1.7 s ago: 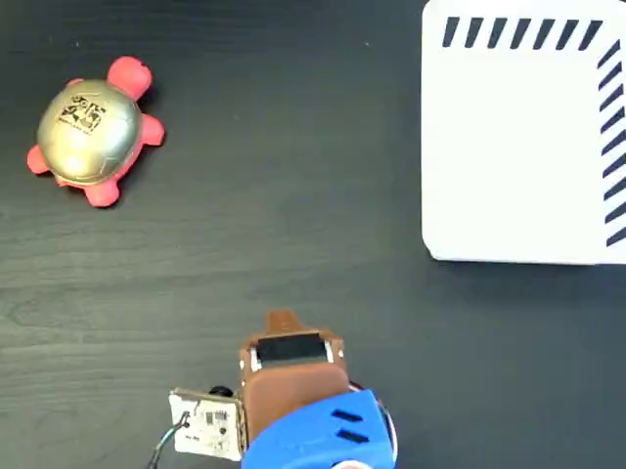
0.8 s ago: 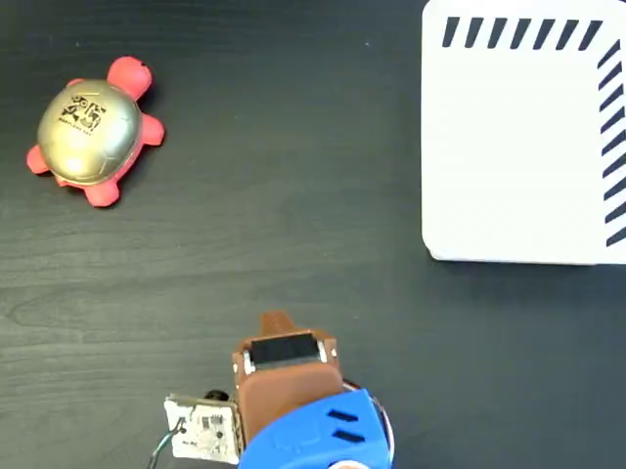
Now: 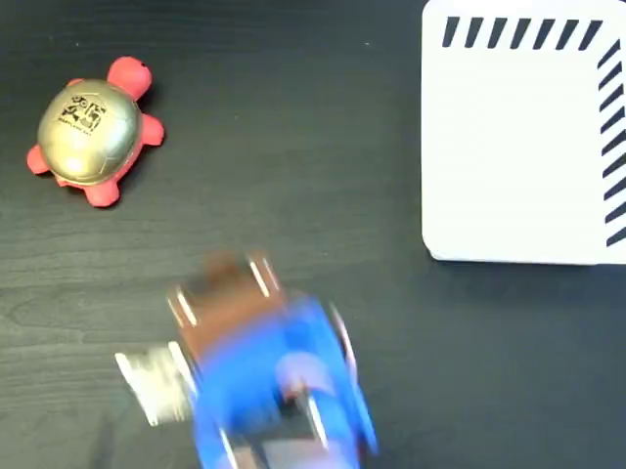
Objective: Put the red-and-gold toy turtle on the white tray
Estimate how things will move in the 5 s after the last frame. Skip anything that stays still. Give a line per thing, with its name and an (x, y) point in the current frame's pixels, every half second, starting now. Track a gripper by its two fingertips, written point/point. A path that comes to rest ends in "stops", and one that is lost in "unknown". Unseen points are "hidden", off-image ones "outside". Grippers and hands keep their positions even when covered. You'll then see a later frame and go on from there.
red-and-gold toy turtle: (95, 132) (95, 132) (95, 132) (95, 132) (95, 132) (95, 132) (95, 132) (97, 130) (103, 127) (92, 88) (139, 53)
brown robot gripper: (218, 255)/(228, 273) (141, 151)/(162, 197) (65, 47)/(97, 122) (72, 68)/(111, 162) (77, 80)/(115, 168) (80, 87)/(116, 167) (82, 92)/(116, 167) (84, 99)/(113, 167) (84, 99)/(111, 164) (72, 55)/(103, 126) (119, 20)/(147, 94)

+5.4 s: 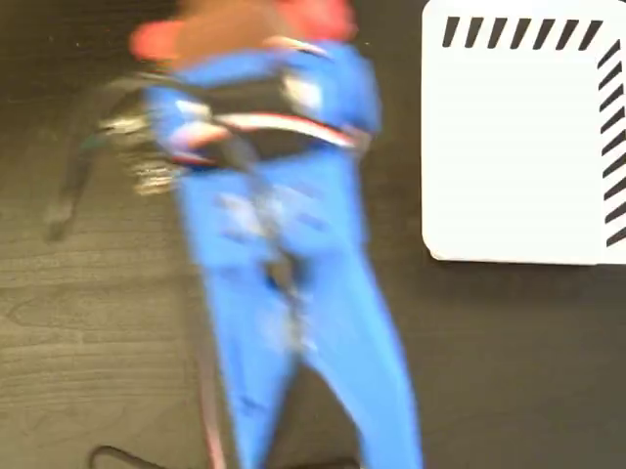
red-and-gold toy turtle: (245, 31) (454, 58) (511, 80) (527, 106) (541, 110) (547, 107) (541, 114) stops
brown robot gripper: (229, 2)/(246, 76) (458, 13)/(449, 102) (518, 38)/(497, 119) (540, 64)/(512, 144) (555, 71)/(524, 148) (561, 54)/(524, 148) (565, 43)/(524, 148) (566, 40)/(525, 143) (561, 22)/(523, 115) (458, 26)/(442, 79) (272, 152)/(276, 174)

